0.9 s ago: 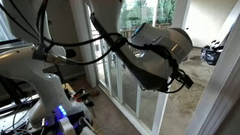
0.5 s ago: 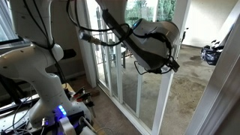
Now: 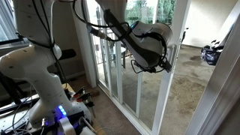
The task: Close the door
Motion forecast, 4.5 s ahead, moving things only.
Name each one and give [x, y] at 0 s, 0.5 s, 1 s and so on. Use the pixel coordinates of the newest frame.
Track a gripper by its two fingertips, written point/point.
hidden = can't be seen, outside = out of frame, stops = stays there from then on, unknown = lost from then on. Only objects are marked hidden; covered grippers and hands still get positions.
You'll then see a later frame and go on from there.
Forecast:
white-framed sliding glass door: [141, 60] [141, 60] [141, 60] [141, 60] [143, 60] [147, 61] [151, 62] [156, 64] [159, 64] [159, 65]
gripper: [169, 72]/[158, 67] [163, 67]/[153, 63] [169, 62]/[159, 58] [169, 65]/[159, 60] [169, 70]/[160, 62] [173, 69]/[165, 60] [178, 74]/[172, 61] [185, 83]/[181, 68] [207, 107]/[202, 85] [170, 103]/[165, 85]

